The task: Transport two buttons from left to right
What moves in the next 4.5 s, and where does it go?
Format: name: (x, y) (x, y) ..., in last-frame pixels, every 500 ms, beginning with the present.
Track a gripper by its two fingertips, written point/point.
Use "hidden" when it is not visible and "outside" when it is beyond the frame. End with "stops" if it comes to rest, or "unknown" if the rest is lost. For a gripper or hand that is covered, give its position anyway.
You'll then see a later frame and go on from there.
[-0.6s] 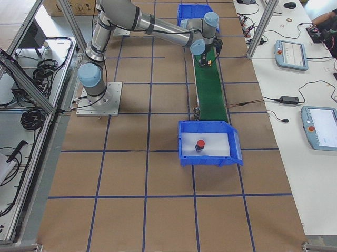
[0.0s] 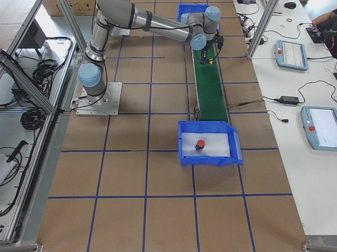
yellow-capped black button: (207, 61) (209, 86) (211, 111) (216, 121) (220, 131) (224, 140) (222, 141) stops
gripper: (204, 64)/(204, 60) (206, 89)/(206, 85) (207, 114)/(207, 109) (212, 124)/(212, 120) (217, 135)/(216, 130) (221, 144)/(220, 139) (222, 146)/(219, 140) (223, 147)/(219, 140) (222, 136)/(219, 129) (206, 102)/(205, 96)

